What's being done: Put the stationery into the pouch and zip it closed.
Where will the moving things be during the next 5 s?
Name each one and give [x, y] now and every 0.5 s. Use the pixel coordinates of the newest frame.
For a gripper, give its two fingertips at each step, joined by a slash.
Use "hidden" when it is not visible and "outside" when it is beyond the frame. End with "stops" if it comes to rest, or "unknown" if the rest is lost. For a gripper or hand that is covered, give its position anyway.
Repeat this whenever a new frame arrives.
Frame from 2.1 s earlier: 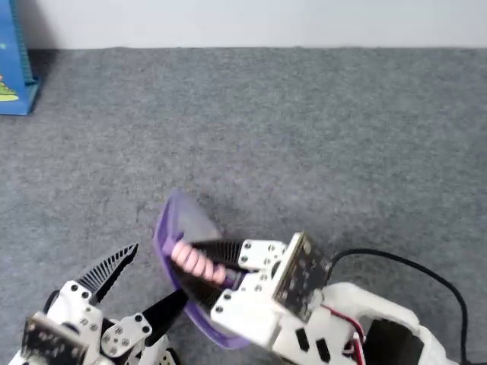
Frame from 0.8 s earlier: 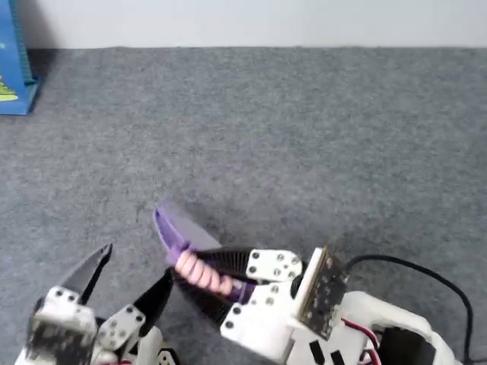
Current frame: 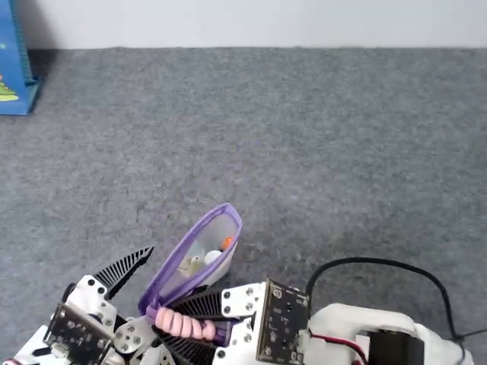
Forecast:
translucent purple zipper pouch: [189, 275] [189, 260] [182, 252] [180, 248] [181, 246] [181, 246] [181, 246] [181, 246] [181, 245] [182, 241] [185, 240]
left gripper: [154, 246]/[183, 293] [153, 250]/[179, 290] [152, 251]/[170, 269] [151, 251]/[165, 255] [151, 251]/[164, 254] [150, 252]/[164, 253] [150, 252]/[164, 253] [150, 252]/[164, 253] [151, 251]/[164, 253] [155, 246]/[167, 250] [155, 246]/[167, 249]
right gripper: [152, 322]/[157, 311] [158, 294]/[164, 284] [176, 262]/[182, 252] [213, 217]/[220, 207] [230, 228]/[238, 220] [212, 264]/[228, 242] [181, 272]/[203, 237] [171, 259]/[186, 235] [180, 236]/[188, 228] [210, 191]/[219, 183] [240, 144]/[250, 139]

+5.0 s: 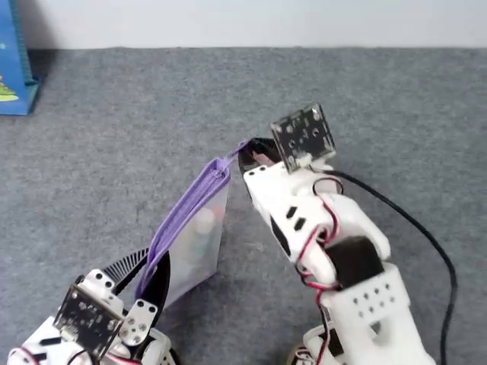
translucent purple zipper pouch: [185, 240] [186, 238] [159, 247] [123, 235] [110, 235] stops
left gripper: [155, 246]/[167, 249] [157, 245]/[169, 248] [116, 229]/[173, 238] [63, 201]/[138, 197] [44, 187]/[97, 176] [99, 193]/[123, 188] [148, 212]/[156, 212] [158, 234]/[166, 235] [160, 240]/[167, 242] stops
right gripper: [240, 144]/[250, 139] [240, 140]/[250, 136] [277, 154]/[308, 147] [290, 163]/[326, 156] [286, 183]/[314, 175] [292, 200]/[306, 195] [295, 218]/[301, 216] [292, 238]/[298, 236] [293, 254]/[299, 252] [294, 267]/[300, 264] [294, 269]/[301, 267]

